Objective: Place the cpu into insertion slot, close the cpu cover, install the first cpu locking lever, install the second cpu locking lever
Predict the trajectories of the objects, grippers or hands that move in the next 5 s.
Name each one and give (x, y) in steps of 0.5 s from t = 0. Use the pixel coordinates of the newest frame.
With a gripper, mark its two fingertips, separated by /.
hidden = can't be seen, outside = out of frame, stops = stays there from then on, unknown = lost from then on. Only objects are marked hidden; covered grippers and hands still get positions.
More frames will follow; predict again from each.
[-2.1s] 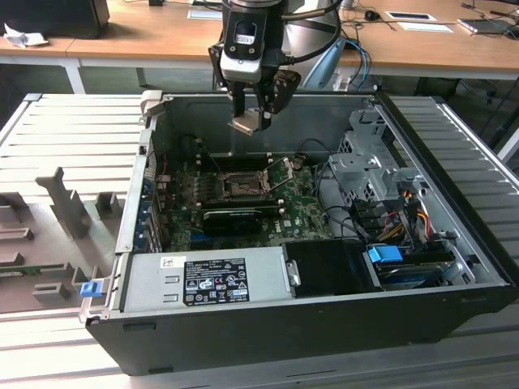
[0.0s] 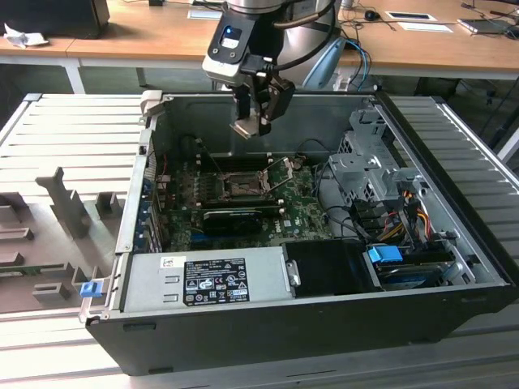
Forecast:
silver cpu: (247, 125) (247, 126) (247, 127) (247, 128) (247, 129) (247, 130) (247, 131) (247, 132) (247, 134) stops
gripper: (262, 140)/(245, 126) (262, 142)/(245, 127) (262, 143)/(246, 128) (262, 144)/(246, 129) (262, 145)/(246, 130) (262, 146)/(247, 131) (262, 147)/(247, 131) (262, 148)/(247, 132) (261, 149)/(247, 133) stops

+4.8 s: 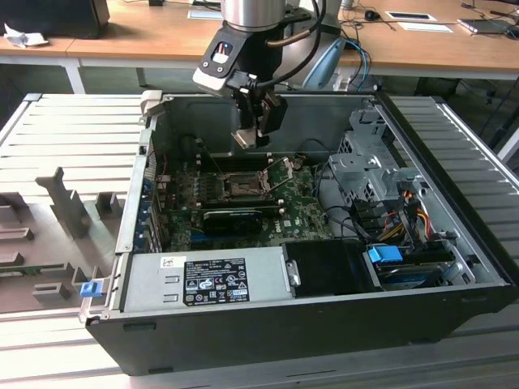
silver cpu: (247, 136) (247, 138) (247, 139) (247, 140) (247, 141) (247, 142) (247, 143) (247, 144) stops
gripper: (261, 152)/(248, 136) (261, 154)/(248, 138) (261, 156)/(248, 139) (261, 156)/(249, 140) (260, 157)/(249, 140) (260, 157)/(250, 141) (260, 159)/(250, 142) (260, 160)/(251, 143) stops

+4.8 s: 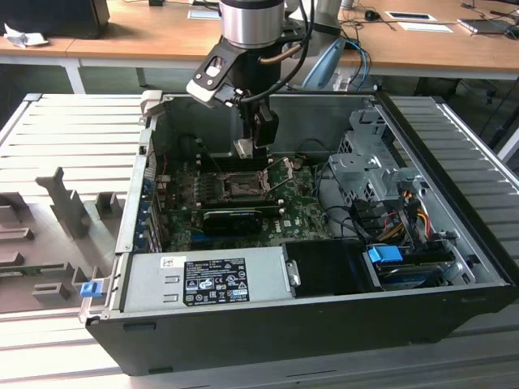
silver cpu: (247, 147) (247, 148) (247, 149) (247, 150) (247, 152) (247, 153) (247, 154) stops

